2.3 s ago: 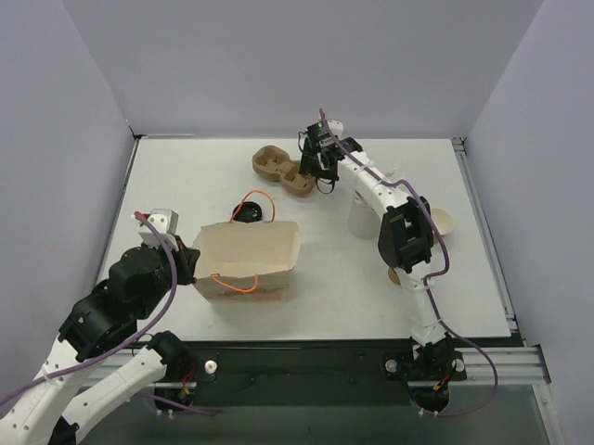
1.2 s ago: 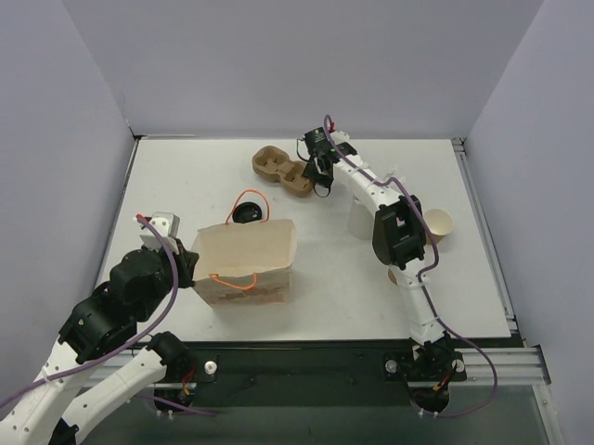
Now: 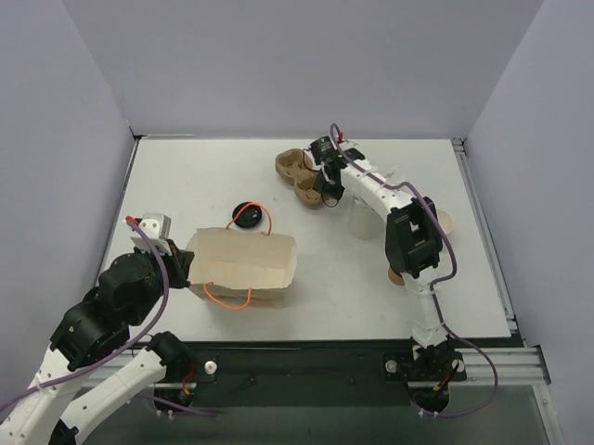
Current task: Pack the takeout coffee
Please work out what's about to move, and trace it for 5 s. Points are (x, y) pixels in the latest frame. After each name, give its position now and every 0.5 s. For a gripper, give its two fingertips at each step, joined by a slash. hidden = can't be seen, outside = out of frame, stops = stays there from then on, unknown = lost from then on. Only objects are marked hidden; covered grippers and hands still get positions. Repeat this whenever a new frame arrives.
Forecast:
robot's right gripper: (323, 192)/(329, 195) (303, 165)/(316, 167) (303, 179)/(317, 179) (300, 171)/(313, 170) (297, 173)/(309, 172) (300, 172)/(308, 171) (303, 166)/(308, 165) (297, 167)/(310, 165) (296, 172)/(308, 170) stops

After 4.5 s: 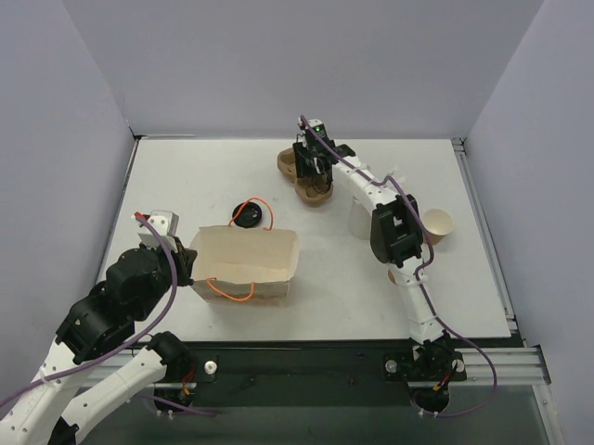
brown pulp cup carrier: (304, 174) (305, 174) (307, 174) (311, 170) (317, 170) (324, 170) (321, 175) (320, 180) (318, 184) stops
brown pulp cup carrier: (304, 176) (305, 176) (307, 176) (311, 172) (317, 172) (324, 172) (321, 177) (320, 182) (318, 186) stops
robot's left gripper: (194, 252)/(194, 252) (194, 252)/(194, 252) (197, 248)/(198, 248) (201, 245)/(203, 245) (203, 242)/(206, 242) stops
robot's right gripper: (298, 172)/(308, 170) (299, 172)/(308, 171) (302, 170)/(310, 169) (306, 165)/(314, 163) (313, 167)/(321, 166) (313, 167)/(321, 168) (310, 174)/(318, 173) (314, 177)/(322, 176) stops

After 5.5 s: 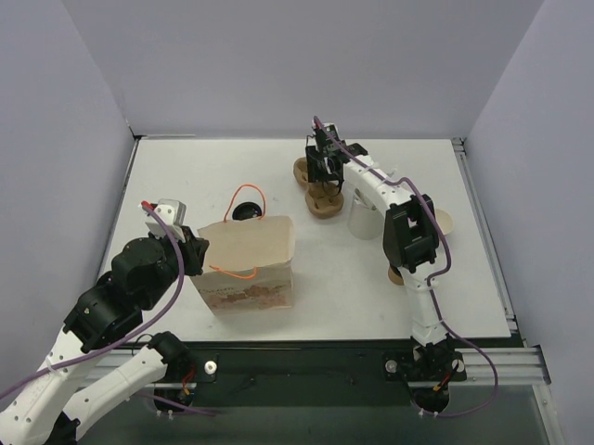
brown pulp cup carrier: (318, 185) (318, 185) (318, 185) (319, 175) (328, 180) (325, 173) (323, 168) (308, 127) (267, 153) (243, 198) (244, 216)
robot's left gripper: (202, 240)/(207, 241) (202, 241)/(207, 241) (202, 241)/(207, 242) (202, 241)/(207, 242) (203, 241)/(208, 241) (204, 239)/(209, 240) (206, 239)/(212, 239) (193, 228)/(207, 228) (180, 235)/(194, 233) (178, 245)/(191, 242) (188, 248)/(193, 247)
robot's right gripper: (312, 178)/(323, 177) (312, 177)/(323, 176) (312, 182)/(321, 181) (314, 171)/(322, 170) (324, 176)/(332, 177) (320, 170)/(328, 169) (319, 164)/(327, 163) (312, 116)/(320, 114) (262, 157)/(266, 151) (244, 212)/(246, 204) (240, 241)/(242, 232)

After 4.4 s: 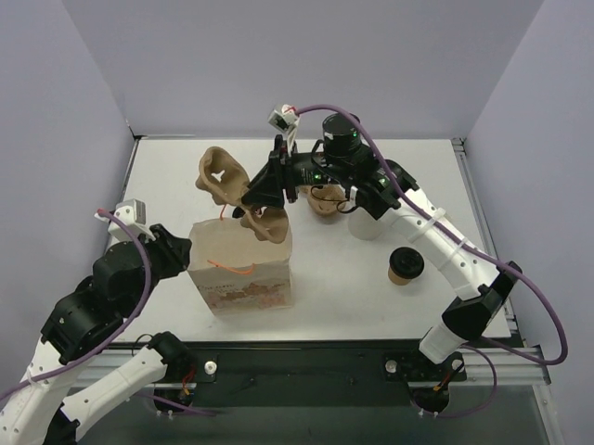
paper bag with orange handles: (244, 263) (244, 263) (245, 263) (248, 264) (254, 264) (260, 264) (263, 262) stops
brown pulp cup carrier: (243, 195) (244, 213) (245, 231) (246, 242) (253, 248) (259, 256) (263, 262) hidden hidden hidden hidden
robot's left gripper: (176, 244)/(189, 240) (185, 249)/(194, 247) (192, 245)/(192, 245) (191, 244)/(191, 244) (189, 241)/(189, 241) (189, 241)/(189, 241) (189, 241)/(189, 241) (182, 242)/(191, 241) (194, 237)/(207, 236) (214, 236)/(220, 236) (219, 234)/(219, 234)
robot's right gripper: (244, 200)/(247, 193) (242, 233)/(244, 225) (241, 253)/(242, 243) (241, 248)/(242, 238) (249, 255)/(250, 245) (259, 263)/(260, 254) (264, 270)/(265, 260) (264, 275)/(268, 251) (260, 239)/(271, 214) (304, 206)/(328, 187) (381, 205)/(407, 209)

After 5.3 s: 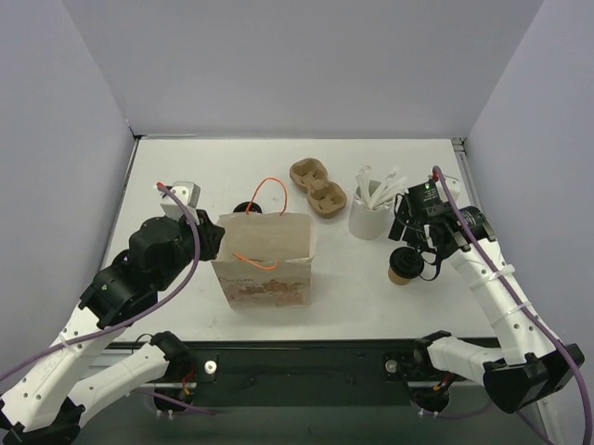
paper bag with orange handles: (265, 261) (265, 261) (265, 261) (270, 257) (276, 251) (278, 248) (280, 246) (282, 246) (286, 247) stops
brown pulp cup carrier: hidden hidden hidden (278, 265) (278, 265) (278, 263) (279, 259) (278, 253) (280, 254) stops
brown coffee cup with black lid: (405, 266) (405, 266) (405, 266) (405, 266) (405, 266) (405, 266) (405, 266) (405, 265) (402, 248) (375, 219) (317, 220)
robot's left gripper: (214, 228)/(223, 229) (203, 231)/(219, 232) (208, 234)/(215, 234) (220, 231)/(220, 231) (229, 221)/(229, 221) (229, 225)/(229, 225) (231, 226)/(231, 226) (234, 219)/(234, 219) (241, 228)/(241, 228) (243, 233)/(243, 233) (246, 227)/(246, 227)
robot's right gripper: (399, 236)/(426, 245) (395, 237)/(421, 246) (394, 237)/(420, 246) (396, 238)/(421, 248) (400, 237)/(426, 247) (396, 251)/(423, 261) (398, 253)/(421, 262) (398, 253)/(420, 261) (397, 249)/(420, 253) (380, 203)/(405, 193) (314, 241)/(328, 212)

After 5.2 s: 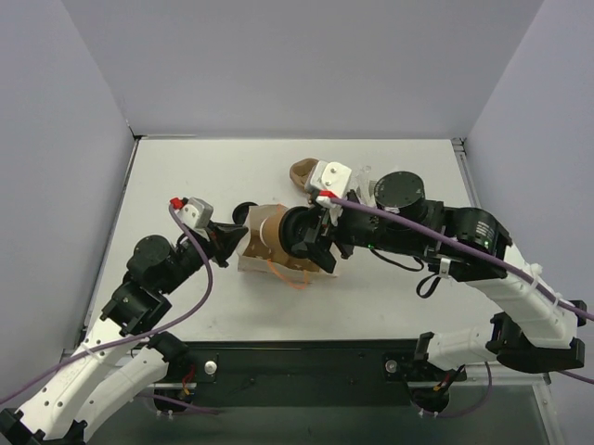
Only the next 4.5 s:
paper bag with orange handles: (289, 245) (287, 256) (286, 254) (283, 256) (282, 260) (280, 263) (280, 266) (283, 263) (288, 261) (289, 266)
brown coffee cup with black lid: (289, 231) (272, 235) (274, 240) hidden hidden hidden hidden hidden hidden hidden
robot's left gripper: (245, 227)/(245, 227) (244, 227)/(244, 227) (244, 233)/(244, 233) (242, 240)/(245, 242) (222, 242)/(237, 251) (223, 248)/(238, 257) (223, 252)/(238, 261) (226, 259)/(229, 261) (242, 248)/(242, 248) (240, 260)/(240, 260)
robot's right gripper: (294, 248)/(306, 218) (274, 254)/(284, 219) (279, 268)/(287, 236) (296, 275)/(303, 248) (298, 280)/(305, 254) (293, 281)/(301, 255) (292, 278)/(302, 254) (291, 279)/(302, 255) (295, 267)/(302, 243) (297, 283)/(298, 259)

